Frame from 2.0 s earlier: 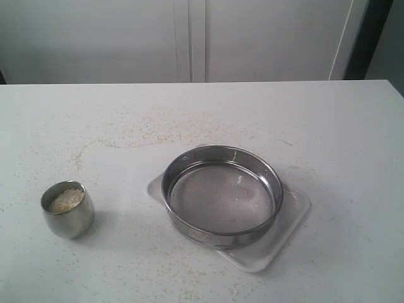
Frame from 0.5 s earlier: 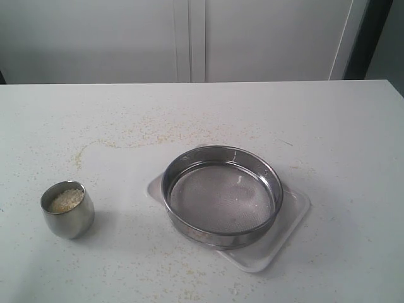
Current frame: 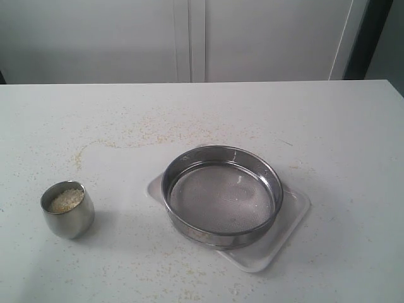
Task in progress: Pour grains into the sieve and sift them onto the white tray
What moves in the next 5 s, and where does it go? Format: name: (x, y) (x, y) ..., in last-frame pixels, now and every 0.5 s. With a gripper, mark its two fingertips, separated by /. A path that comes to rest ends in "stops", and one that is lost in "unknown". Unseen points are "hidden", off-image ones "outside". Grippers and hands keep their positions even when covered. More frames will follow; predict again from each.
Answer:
small steel cup: (68, 210) (68, 210) (68, 210) (68, 210) (68, 210) (68, 210) (68, 210) (68, 210) (70, 208) (74, 205) (75, 203)
robot's left gripper: outside outside outside outside (17, 215)/(19, 215) (29, 222)/(50, 231) (19, 210)/(68, 230) (44, 201)/(86, 219) (69, 198)/(103, 217) (77, 195)/(110, 216) (79, 196)/(106, 213)

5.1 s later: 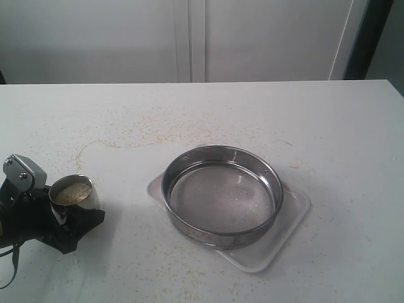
small steel cup: (75, 202) (73, 197) (60, 161) (49, 143) (66, 130) (106, 118) (138, 117) (161, 123) (174, 130) (185, 142) (192, 152)
robot's left gripper: (79, 196)/(106, 213) (77, 191)/(105, 208) (67, 159)/(98, 171) (51, 149)/(86, 159) (70, 134)/(106, 148) (104, 116)/(142, 135) (133, 115)/(169, 136) (155, 115)/(188, 143) (170, 115)/(195, 153) (181, 121)/(199, 163) (190, 130)/(199, 175)

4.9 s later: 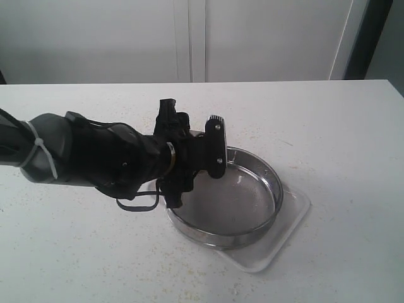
small steel cup: (191, 151) (195, 156) (200, 146) (203, 143) (201, 145) (196, 140) (196, 140) (196, 139) (196, 139) (200, 137) (196, 135)
robot's left gripper: (189, 129)/(199, 173) (194, 131)/(199, 177) (201, 115)/(205, 161) (205, 116)/(202, 162) (206, 116)/(197, 160) (201, 112)/(188, 155) (190, 104)/(175, 146) (200, 110)/(184, 152) (214, 119)/(186, 154) (225, 119)/(193, 150) (224, 119)/(187, 144)

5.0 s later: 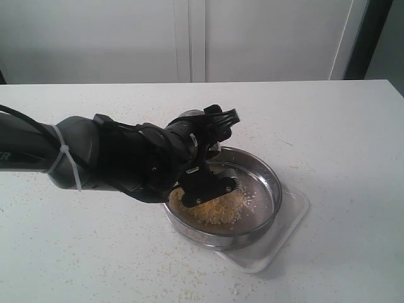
small steel cup: (196, 135) (203, 124) (205, 121) (203, 120) (203, 118) (187, 126) (169, 122) (151, 117) (128, 114) (83, 118) (65, 126)
robot's left gripper: (224, 119)/(187, 144) (231, 106)/(192, 131) (232, 102)/(194, 129) (232, 102)/(193, 127) (225, 94)/(197, 132) (184, 105)/(180, 151) (167, 114)/(186, 159) (136, 113)/(173, 144) (112, 115)/(154, 132) (74, 122)/(117, 125) (59, 125)/(99, 126)

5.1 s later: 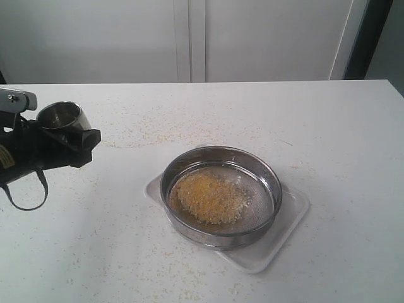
small steel cup: (64, 128) (79, 153) (73, 169) (72, 172) stops
robot's left gripper: (64, 128)/(103, 130) (79, 152)/(115, 157) (68, 164)/(103, 167) (70, 171)/(105, 173) (70, 170)/(105, 174) (66, 166)/(109, 172) (61, 132)/(106, 140) (51, 106)/(92, 117) (42, 122)/(44, 122) (14, 128)/(17, 129) (13, 128)/(16, 129)

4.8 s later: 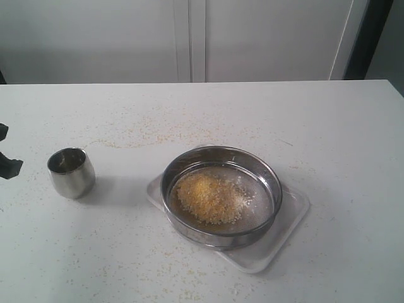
robot's left gripper: (5, 128)/(8, 129) (14, 129)/(17, 129) (26, 124)/(28, 124) outside (2, 229)/(4, 230) (13, 249)/(15, 250) (4, 243)/(6, 244) stops

